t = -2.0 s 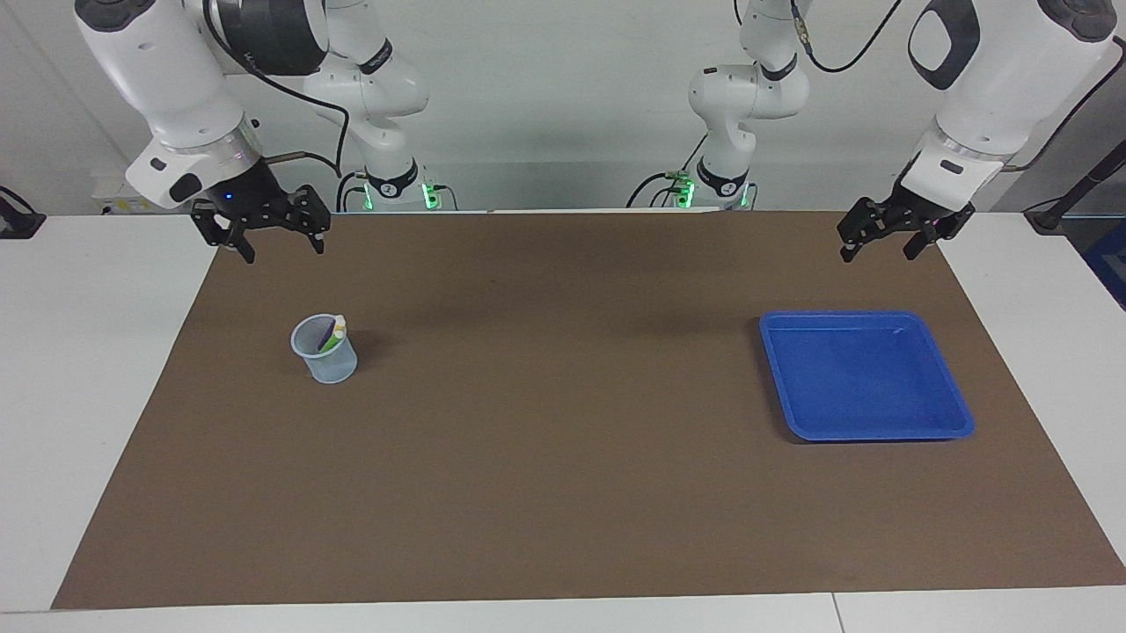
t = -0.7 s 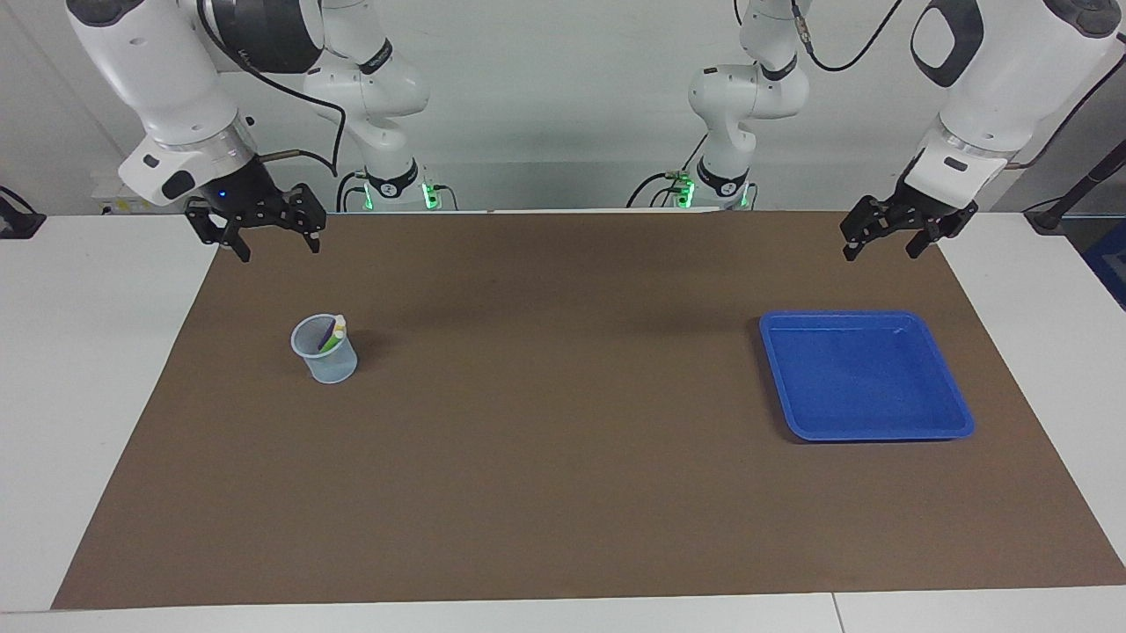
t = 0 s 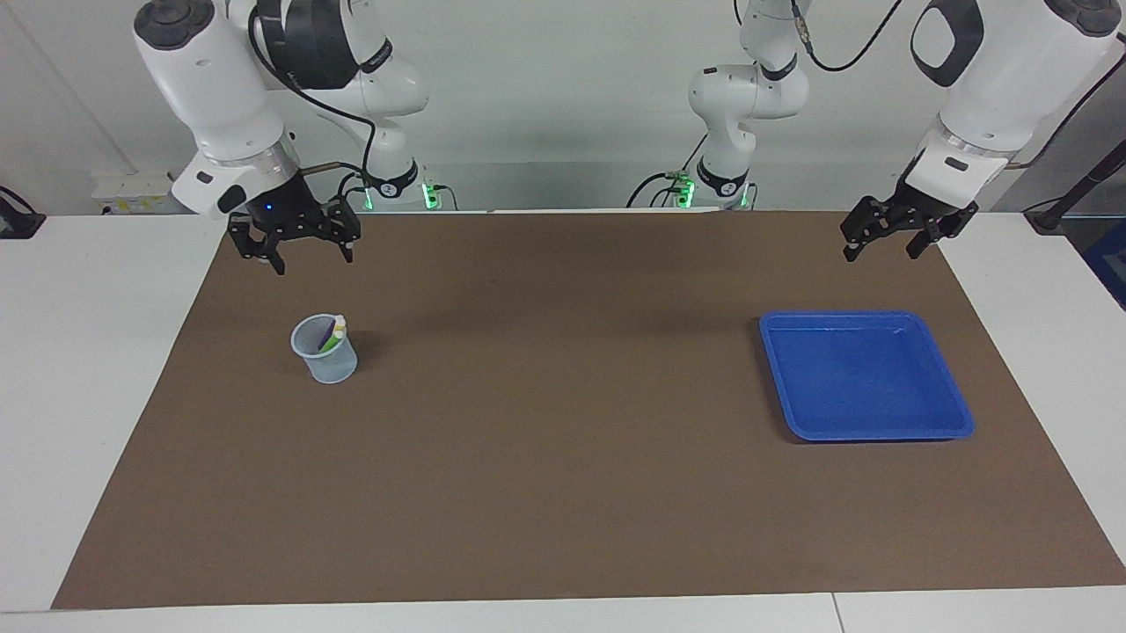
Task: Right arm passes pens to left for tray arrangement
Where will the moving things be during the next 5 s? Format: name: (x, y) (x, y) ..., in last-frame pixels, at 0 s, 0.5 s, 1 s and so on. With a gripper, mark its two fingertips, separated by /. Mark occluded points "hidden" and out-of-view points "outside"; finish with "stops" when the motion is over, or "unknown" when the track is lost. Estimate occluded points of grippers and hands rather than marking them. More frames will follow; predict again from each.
yellow pen: (333, 343) (333, 343) (333, 343) (333, 343) (333, 343) (329, 342) (307, 328) (309, 310) (356, 286) (467, 275) (551, 277)
robot's left gripper: (853, 256)/(911, 253) (862, 257)/(920, 253) (868, 259)/(923, 255) (858, 261)/(911, 257) (789, 272)/(832, 267) (741, 273)/(777, 267) (716, 277)/(743, 271) (681, 291)/(691, 281) (670, 295)/(673, 283) (673, 296)/(669, 284) (641, 286)/(638, 271)
robot's right gripper: (282, 269)/(345, 258) (315, 312)/(373, 301) (320, 331)/(373, 322) (320, 328)/(364, 321) (330, 329)/(354, 325) (326, 327)/(339, 325) (286, 304)/(298, 301) (289, 294)/(301, 292) (338, 262)/(350, 258) (453, 251)/(464, 246) (536, 254)/(547, 250)

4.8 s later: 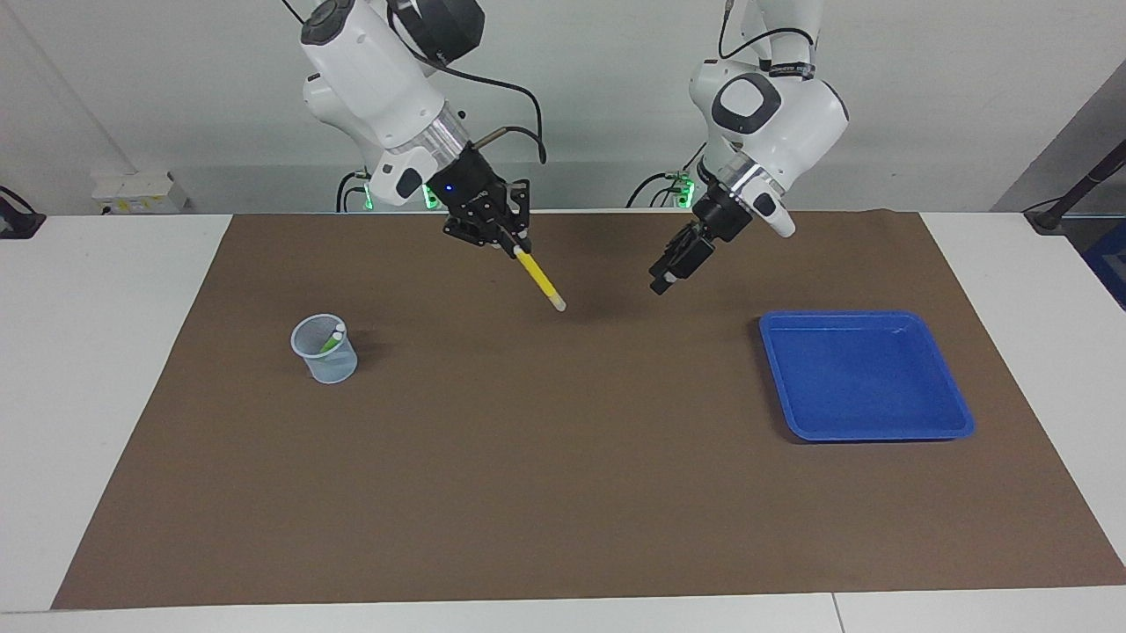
yellow pen: (540, 280) (571, 273) (597, 267) (598, 264) (600, 257) (600, 260) (592, 257) (613, 260) (662, 268) (741, 272) (816, 284)
robot's left gripper: (655, 291)/(652, 277) (627, 281)/(617, 264) (604, 272)/(595, 256) (594, 267)/(586, 254) (592, 268)/(589, 263) (590, 269)/(588, 265) (581, 264)/(579, 260) (595, 268)/(595, 264) (647, 274)/(650, 272) (731, 274)/(737, 273) (807, 281)/(816, 280)
robot's right gripper: (519, 255)/(529, 250) (572, 245)/(583, 241) (576, 242)/(586, 238) (576, 243)/(586, 239) (577, 240)/(587, 236) (575, 239)/(585, 236) (564, 243)/(587, 235) (498, 258)/(550, 241) (378, 286)/(435, 271) (332, 309)/(382, 299) (328, 325)/(370, 318)

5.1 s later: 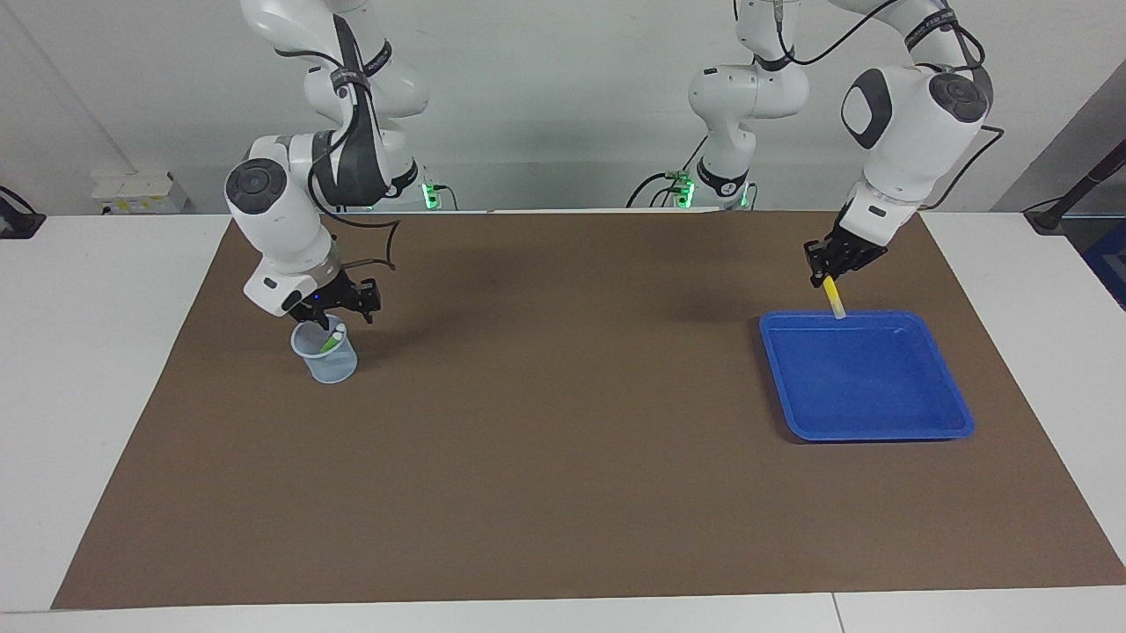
yellow pen: (830, 287) (834, 329) (828, 359) (819, 375) stops
robot's left gripper: (817, 285)/(826, 284) (822, 326)/(831, 325) (816, 355)/(825, 355) (806, 372)/(814, 371) (803, 372)/(814, 371) (784, 372)/(816, 368) (789, 370)/(830, 364) (792, 359)/(834, 353) (792, 346)/(832, 339) (791, 335)/(828, 328) (790, 333)/(828, 327)
robot's right gripper: (329, 327)/(369, 321) (324, 331)/(355, 327) (324, 331)/(336, 330) (316, 334)/(337, 332) (308, 343)/(344, 339) (311, 352)/(344, 348) (313, 345)/(337, 342) (310, 346)/(331, 344) (304, 352)/(333, 348) (310, 355)/(335, 352) (319, 354)/(329, 352)

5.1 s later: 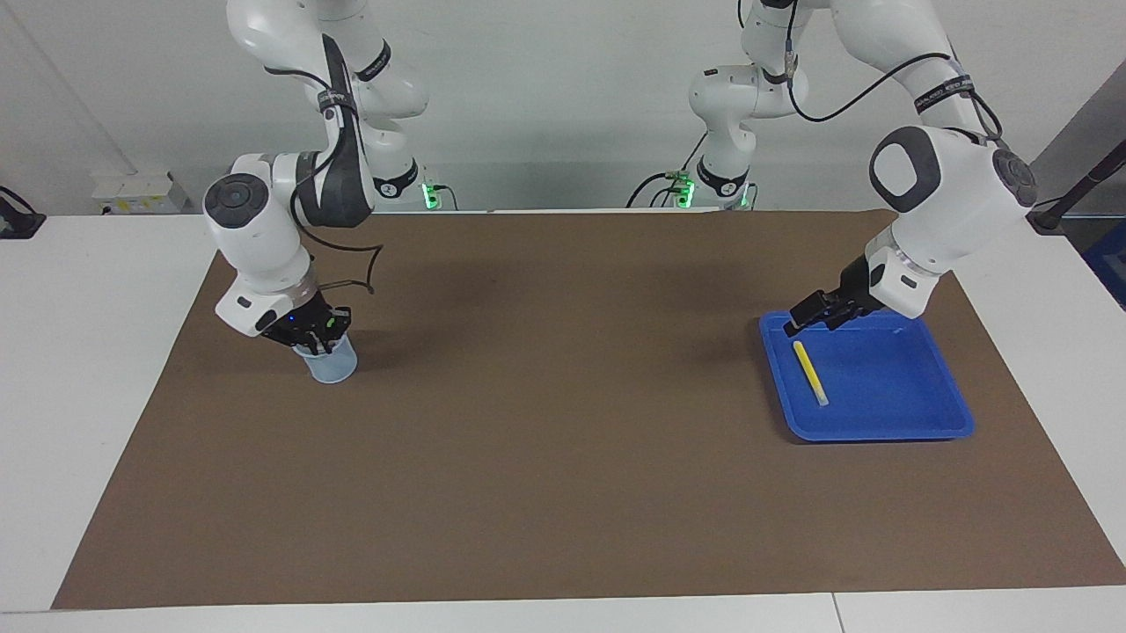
purple pen: hidden (312, 314) (384, 283) (508, 269) (600, 272) (639, 273) (641, 274) stops
robot's left gripper: (791, 333)/(828, 327) (789, 334)/(824, 325) (774, 323)/(805, 312) (759, 311)/(791, 303) (732, 305)/(743, 280) (689, 310)/(688, 280) (674, 310)/(665, 274) (650, 311)/(640, 274) (642, 305)/(637, 284) (640, 297)/(638, 290) (644, 294)/(642, 287)
robot's right gripper: (318, 352)/(328, 350) (306, 313)/(317, 310) (374, 286)/(385, 282) (490, 270)/(500, 268) (581, 270)/(591, 267) (618, 266)/(627, 264) stops

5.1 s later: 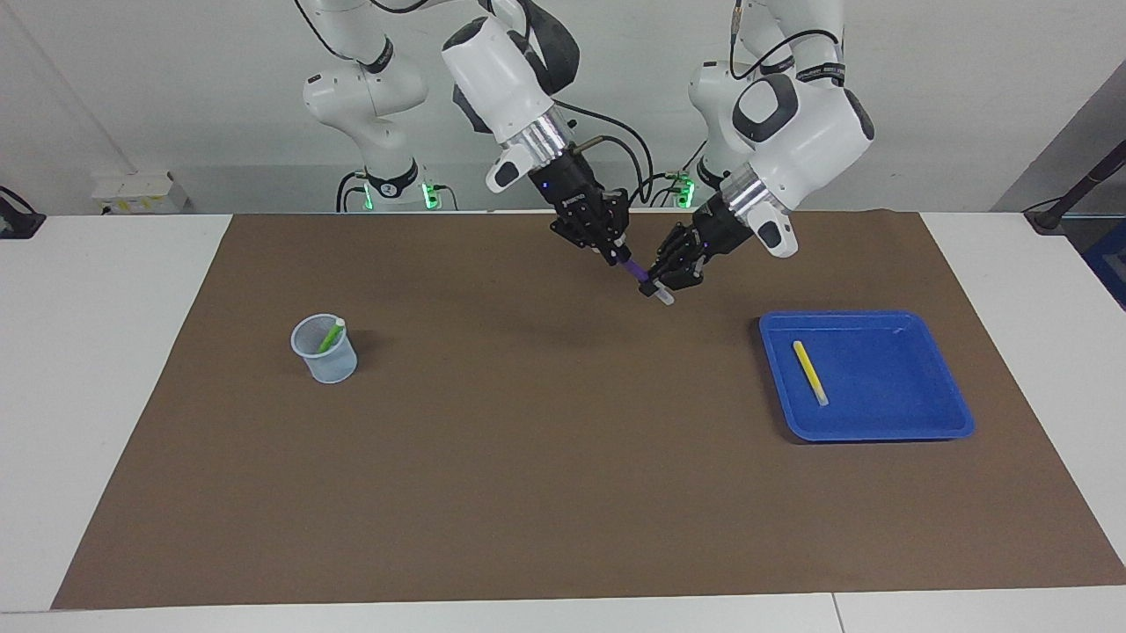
purple pen: (646, 280) (649, 269) (680, 262) (754, 273) (821, 286) (846, 326) (851, 356) (847, 368) (852, 371) stops
green pen: (327, 343) (327, 343) (327, 343) (327, 343) (327, 343) (327, 343) (327, 343) (327, 343) (326, 344) (322, 329) (343, 301)
robot's left gripper: (644, 293)/(644, 286) (645, 281)/(646, 275) (681, 279)/(685, 275) (754, 286)/(762, 285) (814, 296)/(824, 296) (842, 336)/(851, 336) (846, 366)/(856, 366) (841, 379)/(850, 378) (848, 381)/(862, 380) (848, 382)/(877, 380) (864, 372)/(908, 369)
robot's right gripper: (617, 264)/(627, 261) (586, 264)/(626, 255) (477, 274)/(529, 261) (357, 297)/(413, 283) (331, 321)/(376, 311) (328, 328)/(366, 320) (325, 329)/(358, 322) (331, 329)/(349, 326) (326, 329)/(339, 326) (310, 313)/(321, 310) (306, 274)/(318, 270)

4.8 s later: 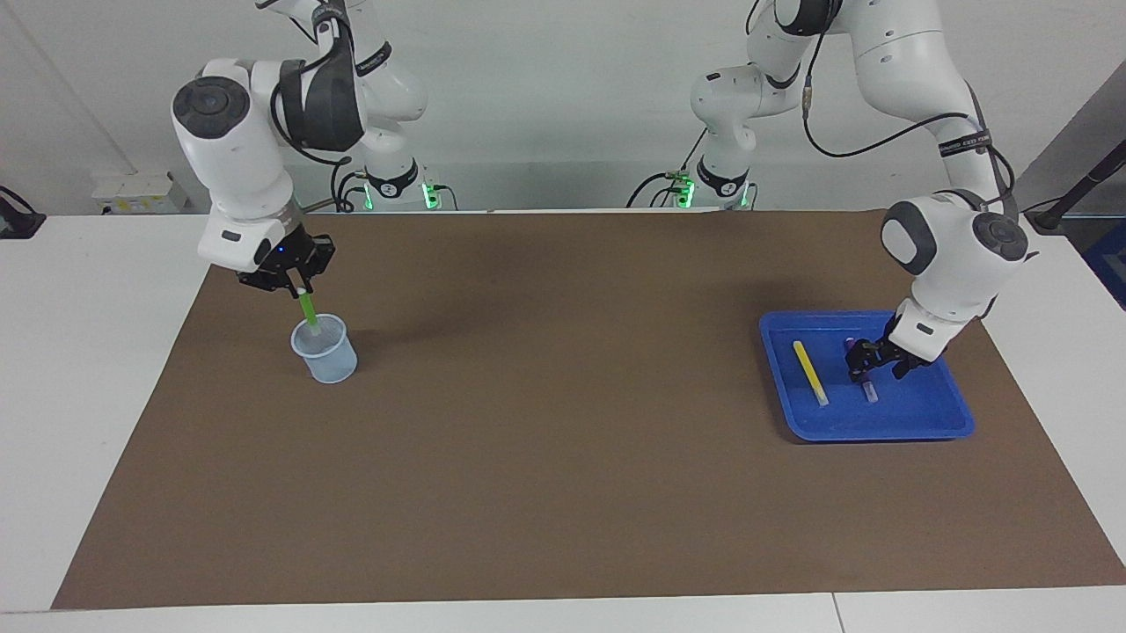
green pen: (311, 316) (376, 287) (517, 276) (590, 280) (634, 276) (649, 275) (651, 277) (651, 279) (650, 280) (649, 275) (696, 266)
robot's left gripper: (856, 379)/(896, 376) (868, 363)/(911, 361) (859, 336)/(894, 328) (777, 319)/(801, 300) (744, 302)/(753, 277) (705, 306)/(704, 276) (672, 311)/(669, 281) (657, 305)/(656, 286) (654, 296)/(654, 290) (653, 292)/(654, 285) (692, 283)/(694, 278)
robot's right gripper: (296, 294)/(307, 290) (360, 266)/(371, 261) (496, 251)/(507, 247) (572, 256)/(582, 252) (613, 251)/(623, 247) (631, 250)/(640, 246) (632, 253)/(641, 250) (632, 254)/(641, 250) (629, 258)/(638, 254) (624, 257)/(646, 249) (571, 253)/(620, 239)

